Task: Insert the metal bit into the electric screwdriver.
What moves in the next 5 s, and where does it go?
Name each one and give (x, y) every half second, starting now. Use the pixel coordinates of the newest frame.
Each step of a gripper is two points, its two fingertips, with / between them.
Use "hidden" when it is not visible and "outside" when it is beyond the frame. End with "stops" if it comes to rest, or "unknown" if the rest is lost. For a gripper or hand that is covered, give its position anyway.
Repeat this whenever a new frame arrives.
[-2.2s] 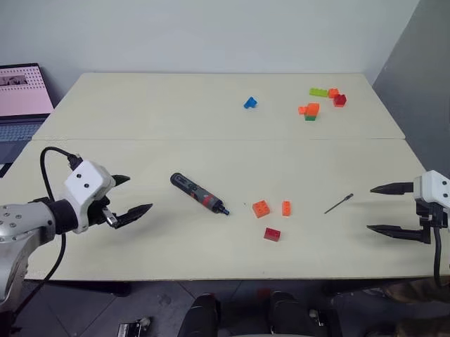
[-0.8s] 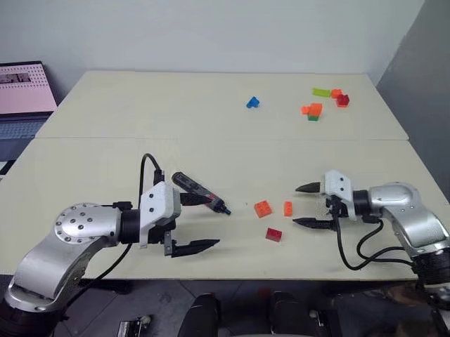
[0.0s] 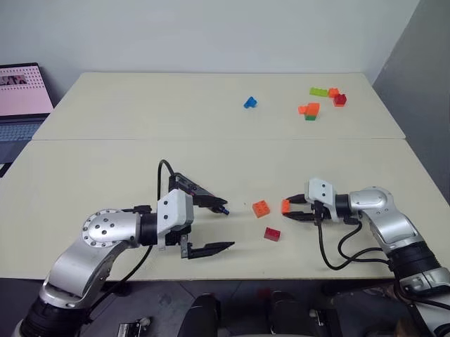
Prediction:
narrow orange brick: (285, 206) (329, 192) (382, 178) (382, 178) (382, 178) (382, 178) (382, 178) hidden hidden (382, 178) (382, 178)
square orange brick: (261, 209) (261, 209) (261, 209) (261, 209) (261, 209) (261, 207) (263, 204) (316, 182) (359, 187) (394, 192) (394, 192)
left gripper: (228, 202)/(235, 243) (241, 196)/(249, 236) (256, 190)/(263, 232) (242, 198)/(249, 238) (224, 207)/(231, 245) (216, 211)/(223, 250) (220, 210)/(227, 250) (235, 201)/(243, 240) (245, 198)/(253, 238) (252, 196)/(259, 237) (237, 217)/(238, 260)
right gripper: (285, 199)/(283, 214) (326, 186)/(322, 196) (375, 176)/(371, 180) (336, 181)/(334, 194) (290, 189)/(291, 212) (260, 194)/(263, 219) (255, 197)/(257, 211) (310, 174)/(307, 185) (353, 178)/(348, 185) (391, 174)/(374, 184) (327, 194)/(314, 220)

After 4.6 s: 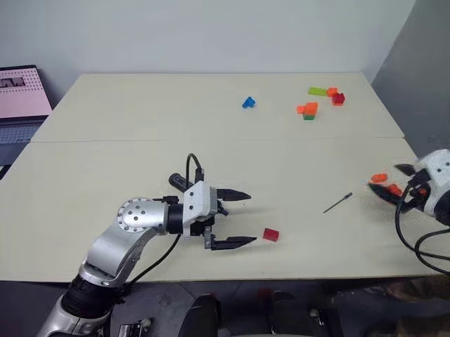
red brick: (272, 234) (272, 234) (273, 231) (298, 207) (347, 196) (367, 203) (387, 209) hidden hidden hidden hidden
left gripper: (252, 197)/(257, 238) (234, 222)/(233, 265) (227, 231)/(224, 274) (238, 214)/(239, 257) (245, 201)/(249, 241) (237, 196)/(242, 234) (229, 191)/(234, 227) (209, 190)/(200, 222) (220, 194)/(209, 217) (222, 197)/(213, 215) (219, 200)/(214, 213)
right gripper: (394, 166)/(367, 184) (310, 201)/(300, 229) (274, 220)/(273, 238) (298, 203)/(295, 211) (350, 190)/(342, 199) (374, 186)/(358, 200) (399, 183)/(374, 201) (334, 190)/(326, 222) (316, 198)/(312, 234) (311, 199)/(308, 237) (307, 199)/(304, 239)

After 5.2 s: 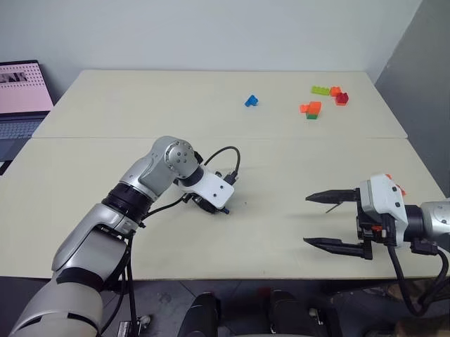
dark gray electric screwdriver: (200, 193) (216, 182) (236, 168) (244, 149) (242, 144) (235, 153) (232, 157) stops
metal screwdriver bit: (340, 203) (340, 203) (340, 203) (340, 203) (340, 203) (340, 203) (340, 203) (340, 203) (338, 202) (335, 201) (314, 174)
left gripper: (218, 201)/(214, 213) (235, 180)/(234, 191) (256, 154)/(259, 163) (255, 126)/(262, 133) (245, 119)/(255, 124) (235, 129)/(246, 136) (228, 135)/(241, 142) (231, 137)/(244, 145) stops
right gripper: (305, 199)/(303, 239) (307, 190)/(304, 231) (310, 181)/(306, 222) (318, 138)/(302, 175) (309, 142)/(296, 178) (306, 145)/(294, 182) (309, 151)/(301, 186) (331, 174)/(340, 202) (336, 187)/(346, 205) (338, 197)/(341, 200) (311, 172)/(310, 176)

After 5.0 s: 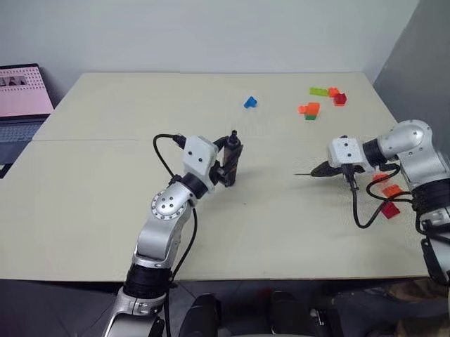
metal screwdriver bit: (314, 174) (290, 105) (259, 93) (234, 97) (228, 101) (226, 104) (224, 103) (224, 103) (224, 105) (228, 103) (226, 108)
right gripper: (311, 172)/(310, 176) (289, 110)/(287, 114) (258, 100)/(255, 105) (234, 104)/(231, 108) (228, 107)/(226, 110) (226, 108)/(223, 112) (225, 107)/(222, 111) (225, 108)/(222, 111) (225, 110)/(222, 113) (228, 107)/(225, 111) (226, 112)/(224, 116)

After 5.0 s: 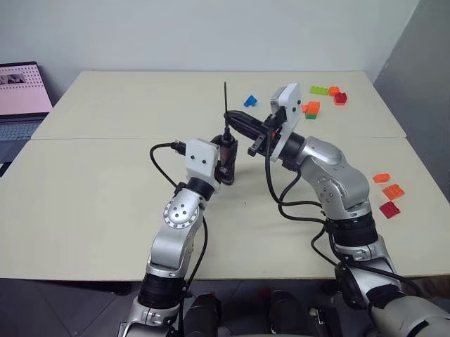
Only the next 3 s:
dark gray electric screwdriver: (228, 158) (228, 158) (228, 158) (228, 158) (229, 157) (199, 150) (212, 171)
metal screwdriver bit: (226, 108) (227, 109) (224, 106) (227, 110) (231, 110) (243, 144) (255, 176)
left gripper: (222, 136)/(238, 141) (222, 136)/(238, 141) (222, 136)/(238, 141) (222, 136)/(238, 141) (224, 134)/(239, 140) (215, 142)/(217, 154) (230, 167)/(229, 178)
right gripper: (226, 112)/(224, 116) (227, 113)/(224, 117) (226, 114)/(223, 118) (231, 116)/(219, 128) (266, 98)/(243, 120) (323, 116)/(311, 154) (311, 145)/(307, 185)

